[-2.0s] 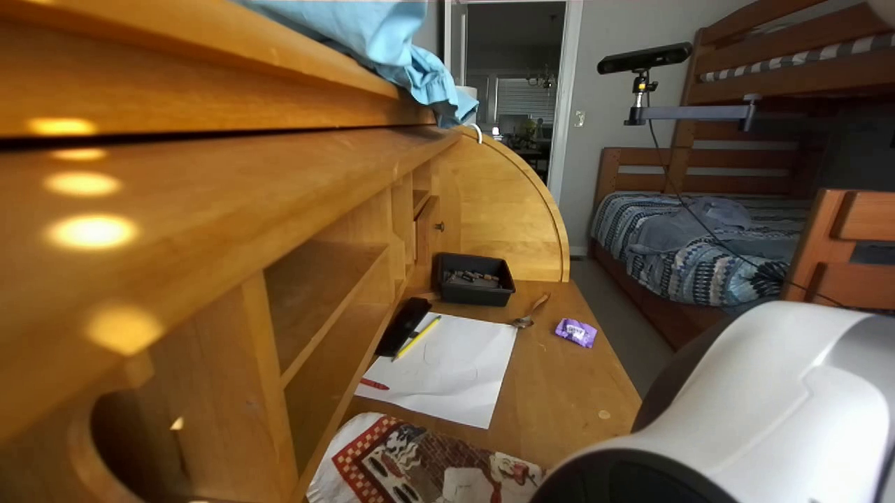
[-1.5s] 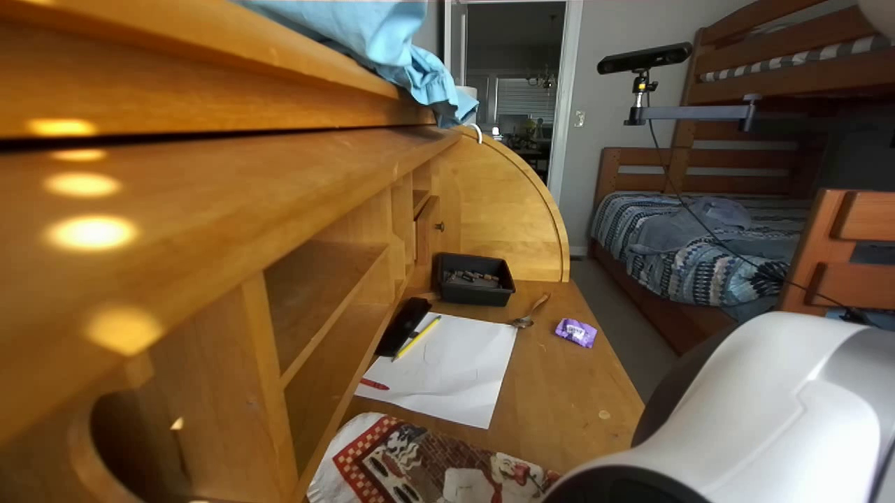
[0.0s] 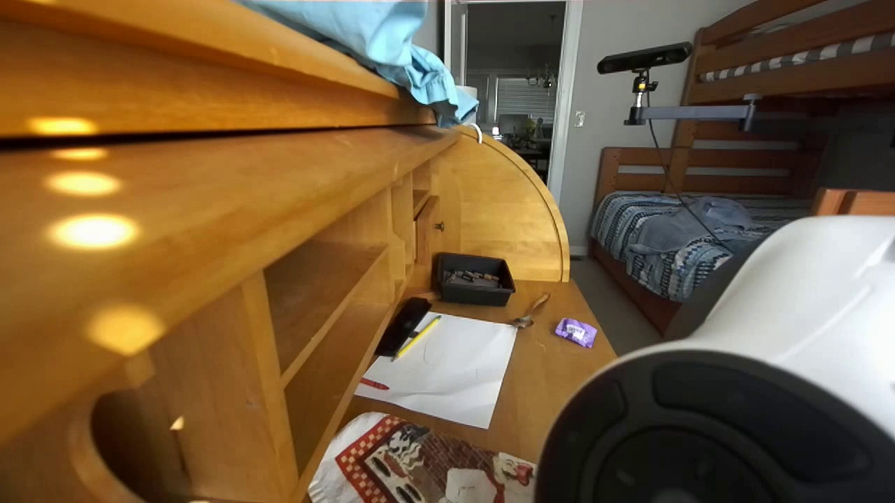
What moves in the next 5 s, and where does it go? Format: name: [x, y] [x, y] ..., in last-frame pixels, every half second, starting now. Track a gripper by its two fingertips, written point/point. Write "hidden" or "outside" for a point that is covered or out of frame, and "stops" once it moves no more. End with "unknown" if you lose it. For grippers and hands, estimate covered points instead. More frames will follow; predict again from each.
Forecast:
red and white patterned kitchen towel: [456, 489] [464, 489] [474, 489] [485, 488] [494, 486] [502, 484] [506, 480] [505, 473] [492, 464] [489, 464] [484, 465]
gripper: outside outside outside outside outside [718, 456]/[724, 467] [660, 409]/[664, 420] [611, 368]/[613, 378] [572, 343]/[573, 352] [567, 347]/[569, 356] [544, 356]/[545, 365]

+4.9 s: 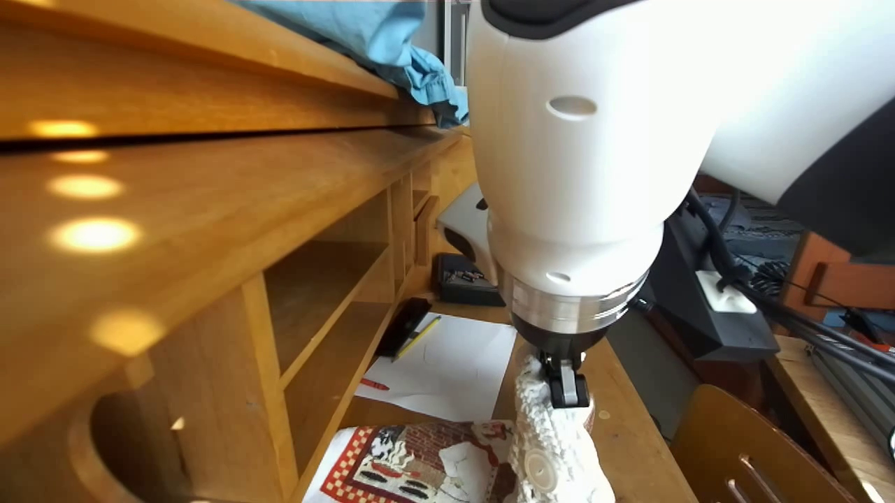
red and white patterned kitchen towel: [485, 465] [475, 464] [471, 465] [463, 467] [457, 465] [455, 465] [452, 465] [450, 465] [447, 465] [444, 467] [440, 472]
gripper: [547, 355]/[549, 363] [523, 361]/[524, 369] [500, 369]/[501, 378] [472, 389]/[473, 397] [453, 391]/[454, 400] [443, 397]/[444, 406] [434, 396]/[435, 404] [428, 394]/[429, 403] [424, 396]/[426, 404] [421, 402]/[422, 410] [412, 420]/[412, 430]

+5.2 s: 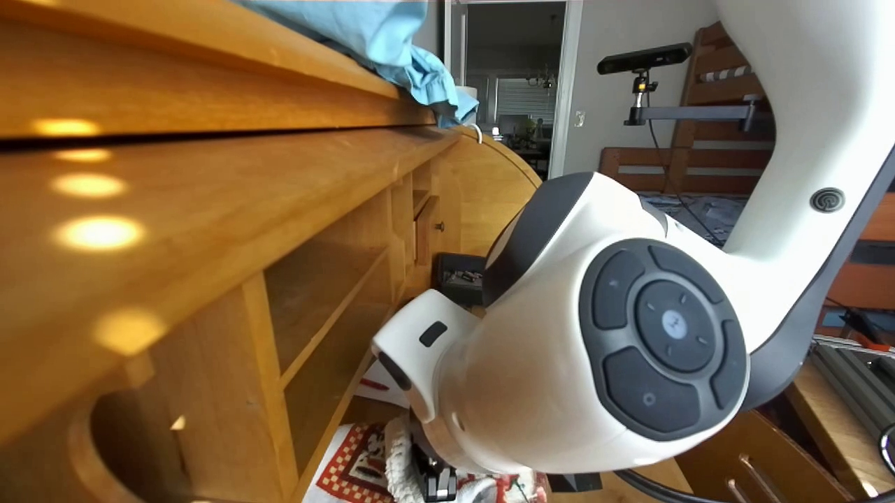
red and white patterned kitchen towel: [439, 474] [438, 475] [436, 476] [440, 478] [450, 482] [484, 481] [504, 475] [514, 475] [522, 477] stops
gripper: [411, 427]/[411, 436] [408, 423]/[407, 446] [406, 401]/[403, 471] [413, 406]/[409, 498] [454, 436]/outside [519, 450]/outside [551, 441]/outside [565, 427]/outside [586, 398]/[575, 485] [585, 385]/[577, 475] [566, 405]/[559, 502]

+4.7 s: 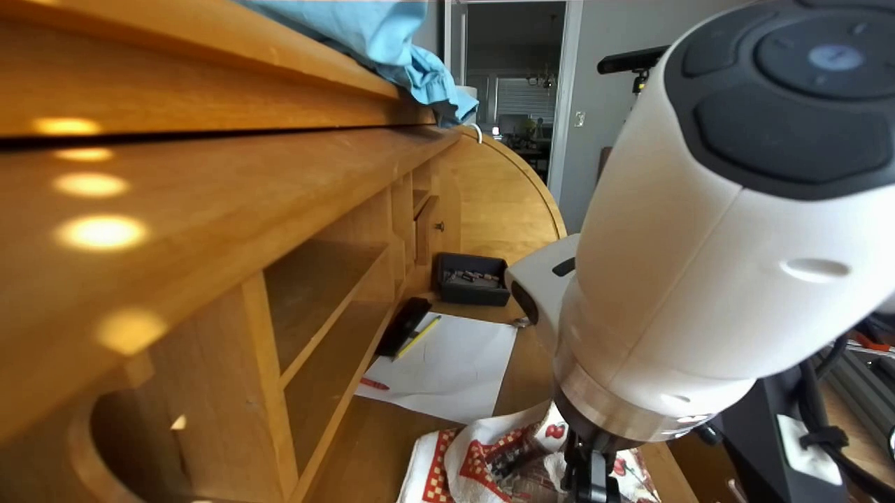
gripper: [577, 389]/[569, 481] [562, 413]/outside [549, 459]/outside [558, 497]/outside outside outside outside outside outside [528, 491]/outside [549, 438]/outside

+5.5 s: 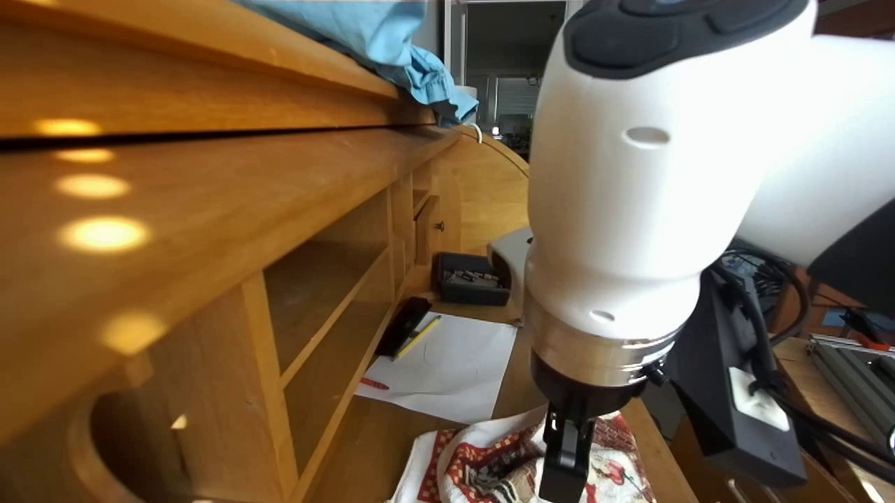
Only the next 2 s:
gripper: [567, 390]/[553, 477] [571, 374]/[545, 447] [579, 357]/[552, 411] [581, 355]/[565, 401] [607, 380]/[599, 432]

